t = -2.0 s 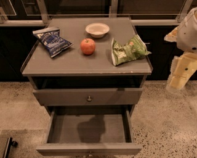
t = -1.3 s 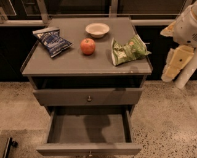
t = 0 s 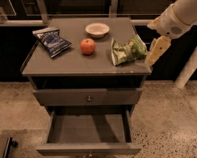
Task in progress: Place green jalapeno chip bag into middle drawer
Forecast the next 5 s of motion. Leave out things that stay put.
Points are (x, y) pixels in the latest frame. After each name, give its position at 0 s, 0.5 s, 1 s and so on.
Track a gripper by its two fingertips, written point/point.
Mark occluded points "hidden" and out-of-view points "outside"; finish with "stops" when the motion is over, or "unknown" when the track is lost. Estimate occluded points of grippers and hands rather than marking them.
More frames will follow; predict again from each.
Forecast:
green jalapeno chip bag: (129, 51) (129, 51) (129, 51) (129, 51) (129, 51) (128, 51) (126, 52) (127, 52) (126, 53) (126, 55) (130, 59)
robot gripper: (147, 64)/(147, 26) (146, 64)/(150, 27) (141, 61)/(148, 26) (135, 61)/(141, 29) (131, 65)/(136, 35) (128, 66)/(134, 40) (126, 61)/(131, 45) (128, 59)/(131, 47) (128, 57)/(131, 48) (130, 58)/(132, 50) (135, 62)/(137, 55)

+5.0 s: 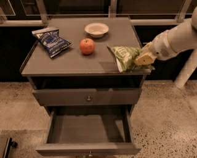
green jalapeno chip bag: (130, 59) (133, 68) (135, 71) (135, 88) (130, 110) (126, 117) (123, 121) (115, 121) (109, 123) (106, 124) (104, 126)
robot gripper: (135, 62)/(137, 55) (138, 73)/(140, 65) (139, 77)/(142, 69) (138, 93)/(141, 87) (133, 115)/(136, 110) (128, 123)/(131, 118) (126, 126)/(129, 121) (117, 125)/(120, 121) (110, 127)/(113, 123) (107, 128)/(109, 125) (104, 130)/(107, 126)

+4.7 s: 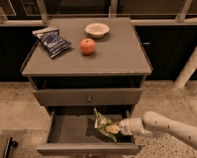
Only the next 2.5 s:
green jalapeno chip bag: (105, 125) (103, 127) (102, 128) (102, 128) (102, 131) (102, 133)
robot gripper: (106, 129)/(108, 125) (104, 130)/(106, 127) (103, 131)/(106, 127) (103, 131)/(106, 127) (101, 134)/(105, 127) (99, 136)/(105, 126)

